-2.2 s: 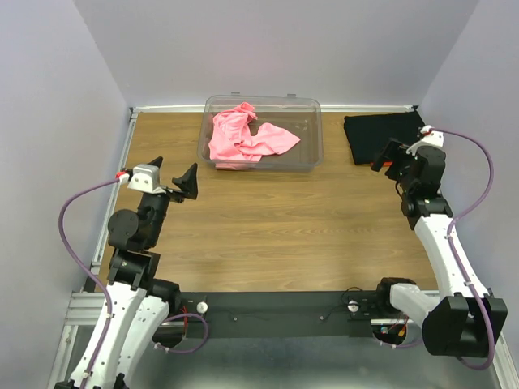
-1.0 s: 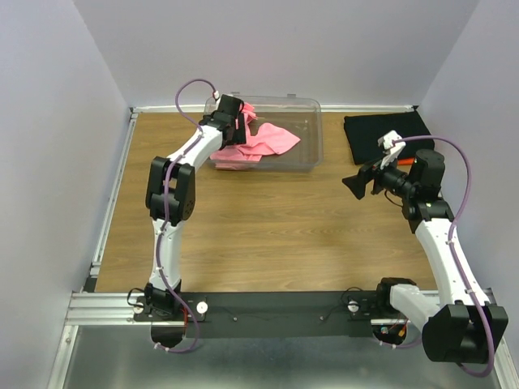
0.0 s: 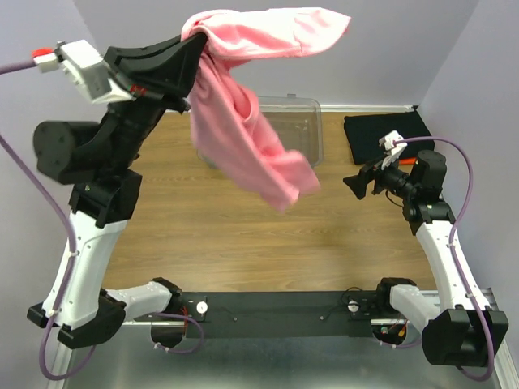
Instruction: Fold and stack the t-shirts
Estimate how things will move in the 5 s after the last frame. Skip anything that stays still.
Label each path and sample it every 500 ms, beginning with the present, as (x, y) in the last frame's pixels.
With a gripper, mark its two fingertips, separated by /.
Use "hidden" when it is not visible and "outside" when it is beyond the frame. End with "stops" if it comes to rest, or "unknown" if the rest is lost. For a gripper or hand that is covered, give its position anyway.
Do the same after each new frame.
pink t-shirt: (251, 105) (242, 170) (290, 186) (286, 204) (291, 209) stops
clear plastic bin: (261, 133) (261, 133) (261, 133) (261, 133) (261, 133) (261, 133) (261, 132) (261, 131) (262, 130) (256, 129) (251, 127)
robot's left gripper: (206, 28)/(206, 28) (270, 101)/(270, 101) (289, 137)/(289, 137) (303, 156)/(303, 156) (293, 150)/(306, 168) (257, 145)/(266, 168) (266, 144)/(268, 165) (266, 140)/(268, 160) (263, 137)/(266, 158) (261, 154)/(263, 171) (258, 159)/(259, 161)

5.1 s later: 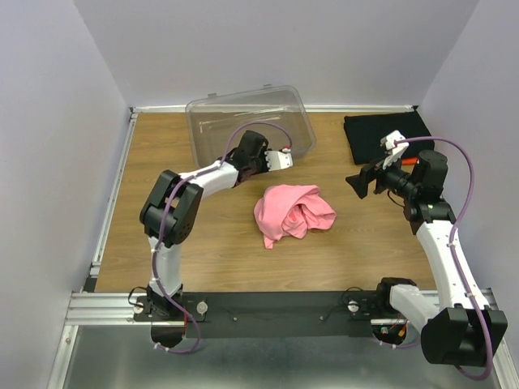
pink t-shirt: (293, 211) (293, 211) (293, 211) (293, 211) (293, 211) (293, 211) (293, 211) (293, 211) (297, 210) (311, 188) (349, 168)
clear plastic bin: (250, 127) (188, 142) (159, 148) (155, 145) (153, 143) stops
robot's left gripper: (256, 160)/(257, 163) (218, 155)/(221, 157) (196, 148)/(199, 148) (192, 136)/(195, 137) (190, 140)/(193, 141) (186, 114)/(212, 121) (261, 192)/(278, 203) (269, 209)/(287, 217) (278, 216)/(279, 216) (277, 200)/(277, 200) (306, 168)/(306, 168)
robot's right gripper: (348, 177)/(369, 163) (347, 178)/(368, 163) (347, 178)/(368, 164) (347, 178)/(368, 164) (347, 178)/(368, 164) (342, 187)/(359, 171) (321, 216)/(331, 199) (317, 219)/(326, 204) (322, 205)/(322, 205) (334, 175)/(334, 175) (405, 84)/(405, 84)

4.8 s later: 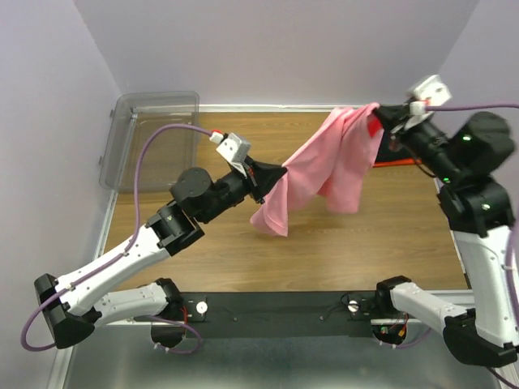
pink t-shirt: (326, 165) (395, 174) (323, 198) (291, 205) (273, 209) (273, 209) (271, 212) (264, 219) (259, 224) stops
robot's left gripper: (287, 168)/(287, 168) (351, 190)/(351, 190) (251, 203)/(274, 207) (227, 202)/(248, 201) (246, 205)/(269, 203) (220, 183)/(242, 180) (218, 197)/(240, 194) (194, 181)/(216, 178) (236, 160)/(261, 162) (238, 158)/(250, 161) (241, 162)/(241, 162)
robot's right gripper: (372, 107)/(372, 107) (441, 79)/(441, 79) (317, 105)/(317, 105) (226, 149)/(240, 136) (301, 214)/(311, 199) (284, 201)/(292, 192) (275, 207)/(275, 207) (262, 265)/(258, 254) (314, 205)/(320, 198) (312, 208)/(318, 202) (311, 206)/(316, 201)

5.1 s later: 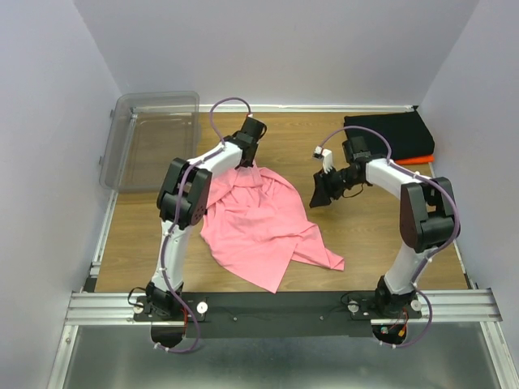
pink t-shirt: (259, 224) (259, 222) (259, 223) (259, 224) (259, 224) (259, 224) (259, 222) (263, 173) (280, 146) (297, 181) (289, 216)
robot's left gripper: (241, 163)/(241, 163) (238, 150)/(238, 150) (229, 139)/(229, 139) (236, 138)/(252, 142) (243, 160)/(253, 164) (247, 160)/(247, 160) (245, 147)/(245, 147) (221, 114)/(221, 114) (150, 98)/(150, 98) (129, 103)/(129, 103) (236, 111)/(236, 111)
robot's right gripper: (310, 205)/(316, 200) (292, 203)/(298, 198) (298, 190)/(298, 190) (296, 200)/(304, 194) (296, 200)/(303, 195) (298, 200)/(305, 195) (295, 204)/(295, 204) (316, 138)/(316, 138) (404, 63)/(404, 63) (469, 75)/(469, 75) (344, 149)/(344, 149)

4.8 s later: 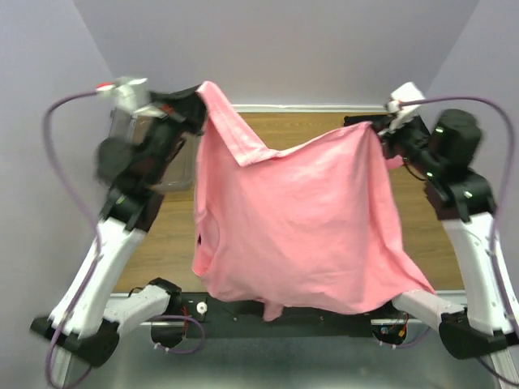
pink t-shirt: (298, 215) (274, 217) (271, 202) (270, 199) (270, 199) (272, 199) (286, 209) (298, 216) stops
robot's left gripper: (211, 82)/(211, 82) (229, 130)/(229, 130) (231, 112)/(231, 112) (221, 114)/(237, 112) (202, 201)/(219, 194) (202, 228)/(217, 217) (202, 220)/(217, 210) (217, 232)/(231, 226) (221, 255)/(231, 251) (223, 242)/(237, 238) (196, 216)/(215, 210)
robot's right gripper: (371, 125)/(371, 125) (322, 154)/(322, 154) (323, 140)/(325, 139) (335, 169)/(351, 159) (357, 233)/(367, 223) (359, 246)/(359, 246) (395, 257)/(395, 257) (391, 226)/(395, 212) (349, 201)/(357, 193) (342, 200)/(349, 192) (351, 195)/(361, 191)

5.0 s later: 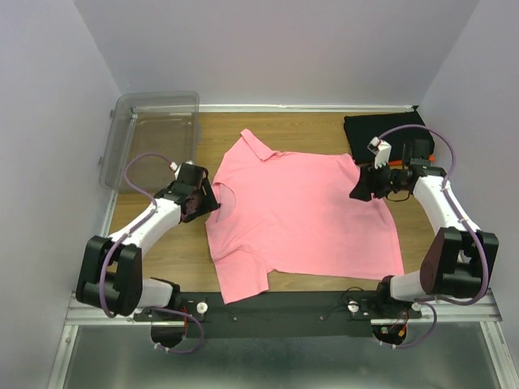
robot's left gripper: (196, 213)/(215, 207) (210, 217)/(212, 216) (205, 230)/(205, 230) (194, 234)/(194, 234) (193, 221)/(204, 218) (197, 173)/(211, 175) (210, 181)/(222, 183) (210, 176)/(222, 179) (206, 171)/(220, 175) stops
robot's right gripper: (350, 195)/(361, 191) (357, 194)/(368, 191) (363, 193)/(375, 191) (371, 198)/(383, 197) (368, 205)/(378, 205) (374, 205)/(377, 204) (387, 216)/(391, 215) (381, 192)/(392, 190) (367, 179)/(375, 180) (367, 172)/(374, 173) (364, 173)/(369, 173)

